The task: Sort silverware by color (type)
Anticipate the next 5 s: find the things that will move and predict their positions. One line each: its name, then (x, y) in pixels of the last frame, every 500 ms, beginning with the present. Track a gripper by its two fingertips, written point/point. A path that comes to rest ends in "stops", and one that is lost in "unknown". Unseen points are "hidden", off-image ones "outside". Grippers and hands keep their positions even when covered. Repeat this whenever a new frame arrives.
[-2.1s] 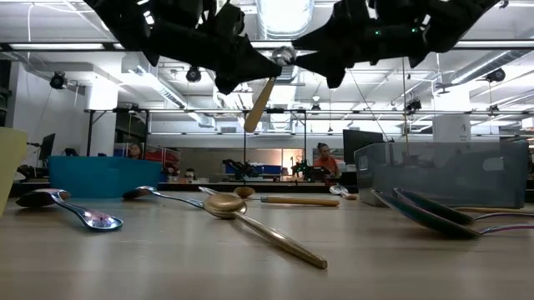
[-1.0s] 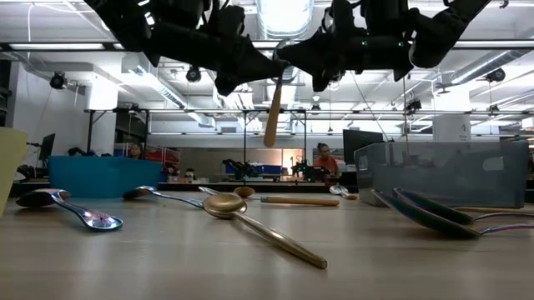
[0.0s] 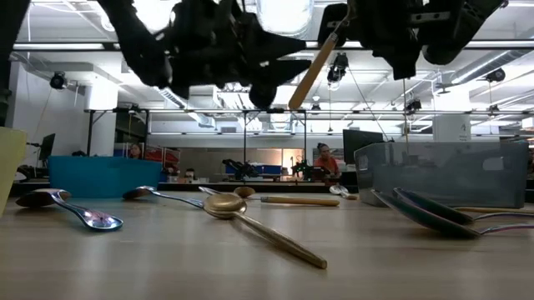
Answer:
silver spoon with wooden handle: (326, 52) (337, 52) (337, 51) (336, 51) (332, 65) (313, 60) (284, 60) (260, 74) (259, 82) (263, 78) (265, 79)
robot's left gripper: (310, 61)/(304, 45) (344, 51)/(332, 35) (346, 44)/(342, 40) (345, 47)/(343, 44) (341, 65)/(340, 64) (325, 55)/(324, 54) (293, 61)/(292, 60) (265, 90)/(265, 89) (268, 93)/(268, 92) (273, 85)/(273, 84) (276, 93)/(276, 92)
robot's right gripper: outside outside outside (371, 1)/(355, 6) (355, 38)/(335, 50) (329, 82)/(320, 94) (325, 88)/(318, 99) (306, 77)/(304, 87) (295, 63)/(295, 73) (282, 54)/(282, 65) (272, 56)/(273, 65)

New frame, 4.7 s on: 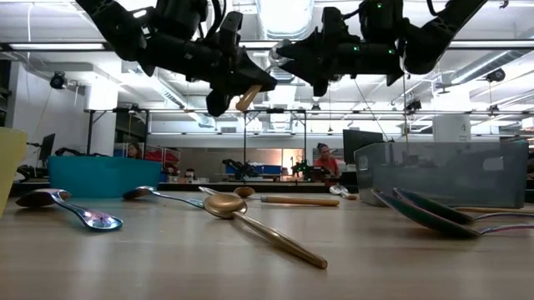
silver spoon with wooden handle: (264, 77) (266, 81) (268, 83) (274, 91) (280, 100) (286, 108) (285, 108) (284, 108) (283, 107) (273, 95) (237, 50)
robot's left gripper: (274, 87)/(274, 85) (276, 93)/(277, 92) (273, 101)/(276, 93) (269, 103)/(274, 96) (276, 92)/(283, 88) (277, 106)/(285, 103) (286, 108)/(295, 105) (288, 116)/(291, 116) (288, 116)/(290, 116) (283, 111)/(283, 111) (248, 64)/(248, 63)
robot's right gripper: (276, 53)/(277, 64) (272, 58)/(272, 62) (273, 58)/(273, 58) (279, 63)/(279, 64) (287, 82)/(287, 82) (289, 85)/(289, 85) (288, 82)/(288, 82) (288, 83)/(288, 83) (288, 85)/(289, 85) (291, 83)/(297, 88) (318, 77)/(323, 81)

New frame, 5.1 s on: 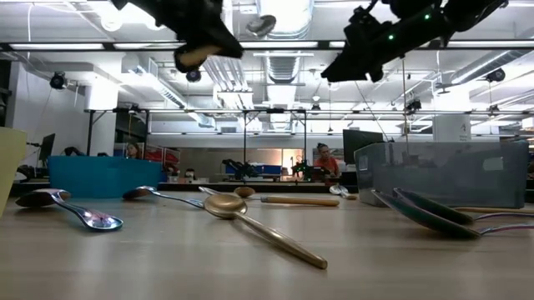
silver spoon with wooden handle: (229, 40) (101, 22) (5, 26) hidden hidden hidden hidden hidden hidden hidden hidden
robot's left gripper: (240, 54)/(240, 53) (59, 40)/(59, 38) outside outside outside outside outside outside outside outside outside

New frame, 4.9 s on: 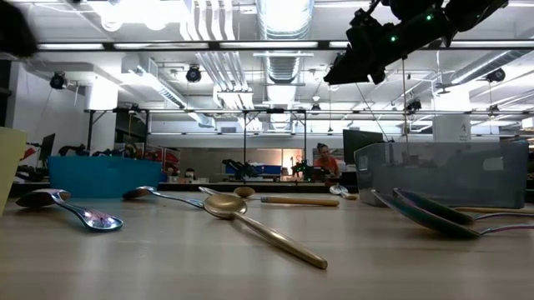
iridescent rainbow spoon: (162, 197) (162, 197) (162, 197) (161, 196) (156, 195) (155, 183) (191, 105) (238, 29) (243, 11) stops
robot's left gripper: outside (124, 100)/(116, 93) (171, 158)/(164, 160) (153, 191)/(138, 196) (144, 203)/(135, 206) (155, 188)/(155, 188) (195, 117)/(195, 117) (253, 10)/(253, 10) outside stops
robot's right gripper: (325, 80)/(329, 83) (327, 83)/(330, 86) (327, 83)/(330, 86) (327, 83)/(330, 85) (326, 82)/(330, 85) (326, 82)/(330, 85) (324, 79)/(328, 82) (290, 50)/(288, 58) (273, 59)/(265, 77) (250, 29)/(233, 50) (242, 26)/(240, 27)

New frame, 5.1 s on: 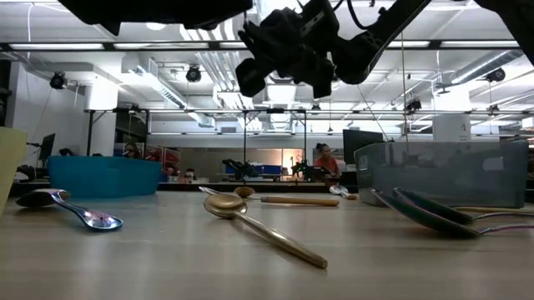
iridescent rainbow spoon: (247, 10) (243, 52) (269, 88) (265, 97) (236, 94) (231, 98) (226, 102) (223, 103) (223, 103) (223, 103) (222, 99)
robot's left gripper: (250, 8)/(250, 7) (241, 67)/(239, 69) (218, 97)/(214, 103) (222, 56)/(221, 57) (234, 96)/(235, 101) (235, 99)/(236, 101) (233, 103)/(233, 103) (233, 103)/(233, 104) (231, 106)/(232, 107) stops
robot's right gripper: (244, 29)/(243, 30) (275, 91)/(275, 92) (305, 102)/(305, 102) (298, 108)/(298, 108) (266, 99)/(266, 99) (260, 111)/(260, 111) (256, 111)/(256, 111) (254, 110)/(255, 110) (255, 110)/(255, 110) (254, 110)/(255, 110) (247, 103)/(251, 106)

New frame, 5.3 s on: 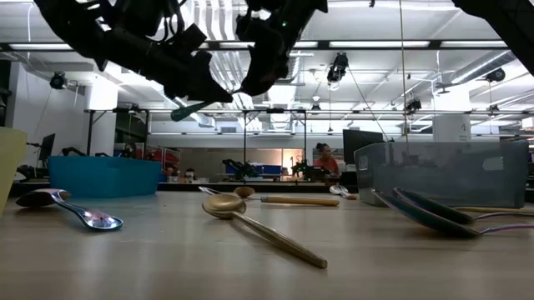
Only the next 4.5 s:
iridescent rainbow spoon: (222, 97) (227, 75) (220, 55) (219, 44) (220, 40) (220, 42) (230, 64) (228, 78) (229, 89) (231, 92)
robot's left gripper: (231, 100)/(231, 100) (235, 77)/(235, 77) (228, 57)/(228, 57) (227, 38)/(227, 38) (230, 37)/(230, 37) (231, 41)/(231, 41) (231, 66)/(233, 64) (238, 84)/(241, 82) (250, 88)/(250, 88) (246, 95)/(246, 95)
robot's right gripper: (248, 89)/(252, 93) (253, 44)/(256, 53) (272, 28)/(274, 38) (266, 27)/(269, 38) (247, 6)/(248, 17) (239, 16)/(239, 16) (240, 42)/(240, 42) (238, 57)/(238, 57) (238, 66)/(238, 66) (244, 72)/(245, 72)

